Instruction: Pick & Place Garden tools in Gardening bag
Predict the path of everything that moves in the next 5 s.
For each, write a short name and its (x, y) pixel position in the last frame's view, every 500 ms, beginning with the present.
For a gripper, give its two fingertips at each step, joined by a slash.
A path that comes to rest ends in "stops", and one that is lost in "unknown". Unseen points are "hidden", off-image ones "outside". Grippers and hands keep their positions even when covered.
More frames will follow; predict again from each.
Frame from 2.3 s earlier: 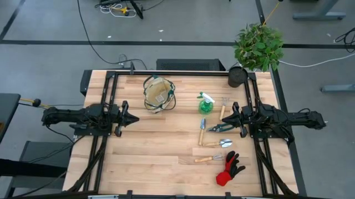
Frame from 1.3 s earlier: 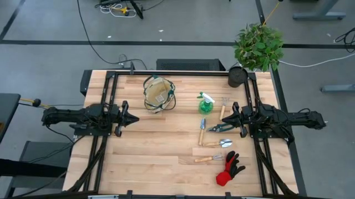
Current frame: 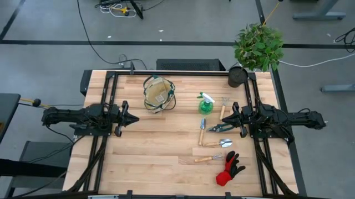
robot's right gripper: (222, 121)/(222, 120) (222, 118)/(221, 118) (221, 116)/(221, 115) (223, 114)/(223, 114) (228, 106)/(228, 106) (230, 100)/(230, 100) (228, 94)/(228, 94) (223, 92)/(223, 91) (217, 96)/(218, 93) (210, 98)/(214, 91) (210, 97)/(213, 91)

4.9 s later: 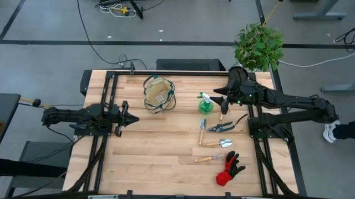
robot's right gripper: (210, 97)/(213, 91) (212, 100)/(216, 93) (216, 104)/(219, 97) (211, 107)/(215, 100) (211, 107)/(214, 100) (211, 107)/(214, 100) (207, 107)/(211, 100) (204, 106)/(208, 99) (203, 105)/(207, 99) (204, 104)/(206, 100) (198, 102)/(200, 98)

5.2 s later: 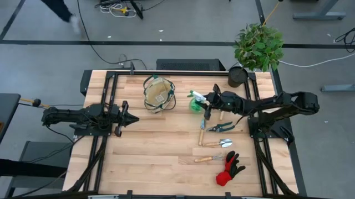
green spray bottle: (197, 102) (190, 99) (192, 98) (193, 97) (194, 96) (192, 102) (191, 106) (191, 107) (192, 108) stops
robot's left gripper: (139, 119)/(139, 120) (139, 119)/(139, 120) (139, 119)/(139, 120) (139, 119)/(139, 120) (139, 119)/(139, 120) (138, 117)/(137, 118) (134, 112)/(134, 113) (137, 108)/(137, 109) (145, 101)/(145, 102) (151, 90)/(151, 93) (160, 86)/(161, 94)
robot's right gripper: (195, 102)/(197, 97) (189, 99)/(190, 94) (187, 96)/(188, 91) (190, 92)/(191, 87) (192, 96)/(193, 90) (189, 103)/(189, 98) (187, 105)/(188, 100) (187, 106)/(188, 101) (187, 107)/(188, 102) stops

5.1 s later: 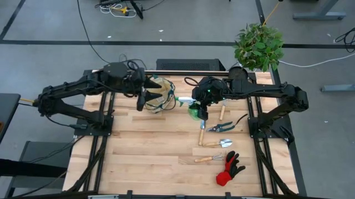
robot's left gripper: (162, 87)/(162, 96) (170, 92)/(170, 101) (173, 88)/(174, 98) (179, 92)/(179, 101) (184, 94)/(184, 103) (186, 96)/(186, 105) (186, 98)/(187, 105) (186, 98)/(187, 102) stops

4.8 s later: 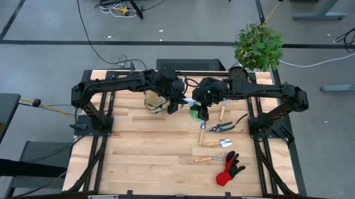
green spray bottle: (195, 109) (192, 108) (183, 99) (169, 90) (159, 85) (155, 87) (155, 90) (156, 93) (155, 98) (156, 99) (155, 101)
robot's left gripper: (187, 101)/(187, 103) (184, 99)/(184, 101) (173, 91)/(173, 94) (157, 82)/(158, 85) (147, 82)/(149, 83) (145, 81)/(147, 83) (148, 86)/(150, 87) (148, 88)/(150, 90) (150, 94)/(151, 96) (150, 95)/(152, 97) (152, 99)/(153, 101)
robot's right gripper: (190, 109)/(191, 102) (193, 109)/(194, 100) (196, 105)/(197, 97) (196, 104)/(197, 98) stops

